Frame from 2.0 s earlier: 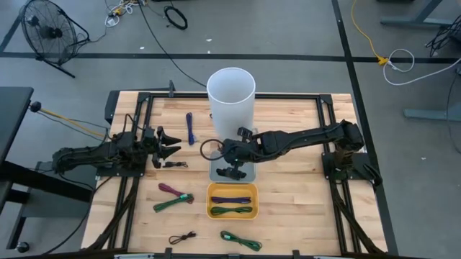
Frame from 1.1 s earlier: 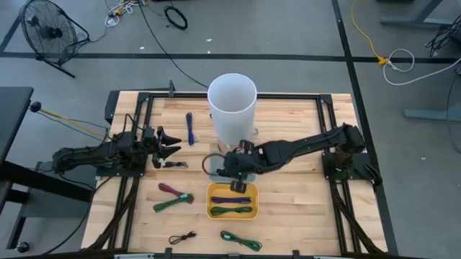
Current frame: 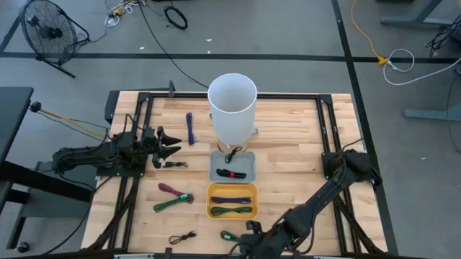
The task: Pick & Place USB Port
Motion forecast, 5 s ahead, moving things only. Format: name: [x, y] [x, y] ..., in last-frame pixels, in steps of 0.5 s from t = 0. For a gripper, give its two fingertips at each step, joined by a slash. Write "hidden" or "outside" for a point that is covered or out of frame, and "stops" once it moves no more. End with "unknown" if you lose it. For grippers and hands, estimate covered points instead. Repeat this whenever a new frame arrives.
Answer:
yellow tray: [233, 201] [233, 201] [233, 201] [233, 201] [231, 202] [231, 203] [229, 207] [229, 211] [228, 210] [227, 209] [224, 210]
robot's right gripper: outside/[242, 258] [250, 255]/[250, 251] [250, 256]/[251, 248] [247, 251]/[248, 241] [247, 250]/[248, 239] [247, 251]/[248, 241] [250, 252]/[251, 241] [254, 249]/[255, 239] [251, 251]/[253, 241] [250, 249]/[251, 238] [253, 252]/[253, 252]

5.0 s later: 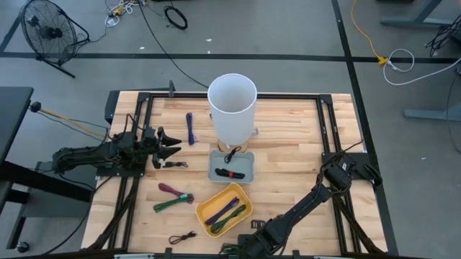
green cable bundle: [242, 249] [237, 237] [226, 217] [225, 208] [233, 206] [239, 211] [237, 205] [235, 206] [235, 211] [235, 203] [233, 199]
yellow tray: [224, 210] [224, 210] [224, 210] [225, 209] [227, 209] [234, 211] [235, 208] [235, 208] [235, 208] [235, 205] [234, 201]
robot's right gripper: [253, 252]/[253, 252] [255, 238]/[255, 238] [240, 212]/[240, 212] [237, 204]/[237, 204] [242, 209]/[242, 209] [249, 213]/[249, 213] [247, 208]/[247, 208] [243, 209]/[243, 209] [245, 213]/[245, 213] [242, 207]/[242, 207] [241, 203]/[241, 202]

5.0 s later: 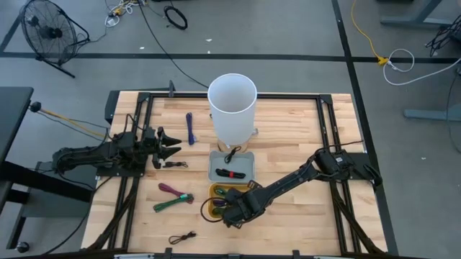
robot's left gripper: [181, 142]/[181, 148] [181, 142]/[181, 148] [181, 142]/[181, 148] [181, 142]/[181, 148] [181, 142]/[181, 148] [182, 156]/[180, 161] [188, 176]/[186, 183] [184, 214]/[182, 222] [179, 236]/[179, 245] [183, 240]/[184, 249] [183, 239]/[184, 247]
robot's right gripper: [241, 203]/[241, 202] [237, 206]/[239, 201] [232, 199]/[233, 196] [239, 171]/[240, 168] [275, 153]/[277, 150] [273, 164]/[274, 161] [273, 165]/[274, 162] [273, 165]/[274, 162] [272, 167]/[273, 164] stops

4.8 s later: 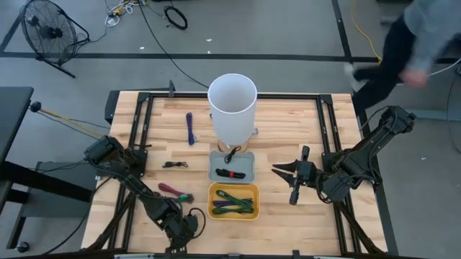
looped black USB cable: hidden hidden hidden [182, 237] [182, 237] [182, 237] hidden hidden [233, 176] hidden hidden
robot's left gripper: [181, 241]/[182, 249] [184, 236]/[185, 244] [186, 235]/[186, 244] [185, 226]/[186, 235] [188, 227]/[189, 236] [188, 227]/[189, 236] [188, 228]/[188, 229] [194, 207]/[194, 207] [217, 169]/[217, 169] [235, 158]/[235, 159] [239, 167]/[239, 168]

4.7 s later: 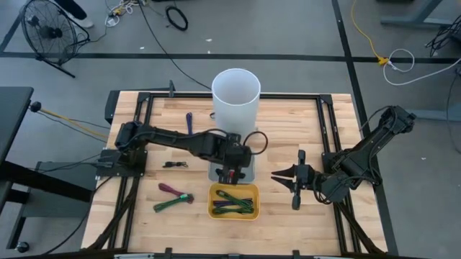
green cable with teal strap: [174, 203] [174, 203] [174, 203] [174, 203] [174, 203] hidden hidden hidden hidden hidden [204, 194]
robot's left gripper: [239, 160]/[239, 160] [237, 165]/[237, 166] [236, 162]/[236, 166] [233, 173]/[232, 179] [198, 191]/[197, 198] [178, 191]/[178, 197] [174, 202]/[174, 208] [175, 202]/[176, 207] [172, 200]/[174, 205] [172, 201]/[173, 201] [195, 193]/[195, 194]

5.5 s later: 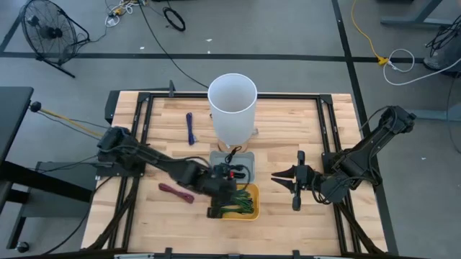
green cable with teal strap: [229, 195] [233, 204] stops
maroon cable bundle: [176, 193] [176, 193] [176, 193] hidden hidden hidden hidden hidden hidden [220, 210] [235, 199]
robot's left gripper: [230, 196]/[230, 197] [231, 201]/[231, 203] [219, 193]/[218, 201] [189, 185]/[188, 194] [184, 191]/[182, 198] [179, 195]/[178, 200] [182, 192]/[182, 197] [183, 190]/[183, 191] [187, 193]/[187, 194] [224, 212]/[224, 213] [236, 200]/[236, 200]

